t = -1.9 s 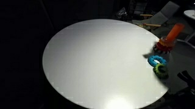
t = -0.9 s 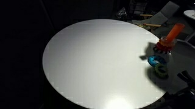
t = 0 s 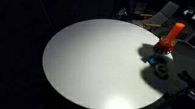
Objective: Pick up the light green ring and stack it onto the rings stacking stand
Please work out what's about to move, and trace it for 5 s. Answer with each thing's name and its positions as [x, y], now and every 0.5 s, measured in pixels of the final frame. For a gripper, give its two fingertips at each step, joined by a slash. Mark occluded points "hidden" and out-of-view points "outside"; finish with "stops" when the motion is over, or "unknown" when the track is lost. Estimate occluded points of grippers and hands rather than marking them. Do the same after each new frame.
light green ring: [161, 70] [161, 70] [161, 70] [161, 70] [161, 70] [161, 70] [161, 70] [161, 69] [162, 65] [164, 61] [165, 56]
gripper: outside/[187, 20] outside/[185, 28] [188, 38]/[177, 45] [179, 53]/[171, 61] [174, 57]/[166, 66] [170, 58]/[164, 67] [168, 61]/[163, 69] [166, 63]/[163, 68] [164, 64]/[163, 66] [165, 63]/[164, 64] [169, 53]/[167, 54]

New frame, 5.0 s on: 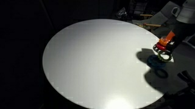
light green ring: [165, 56] [172, 44] [179, 33] [183, 27] [181, 27] [180, 27] [180, 26] [179, 25] [182, 25] [184, 25] [185, 25]
gripper: [169, 53]/[167, 54] [176, 42]/[174, 43] [187, 30]/[185, 31] [193, 23]/[190, 24] [190, 25]/[187, 26] [185, 23]/[182, 24] [184, 23]/[181, 23] [187, 23]/[184, 24] [191, 24]/[188, 24] [191, 25]/[188, 25] [193, 26]/[190, 25]

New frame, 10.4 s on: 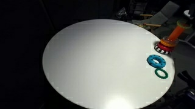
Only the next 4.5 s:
light green ring: [184, 24] [183, 26] [183, 27] [183, 27] [183, 27] [182, 26] [180, 29] [172, 38] stops
gripper: [191, 25]/[188, 25] [190, 26]/[186, 25] [194, 26]/[183, 23] outside/[183, 22] outside/[183, 22] [194, 23]/[182, 21] [193, 24]/[180, 22] [192, 24]/[180, 23] outside/[183, 23] outside/[184, 21]

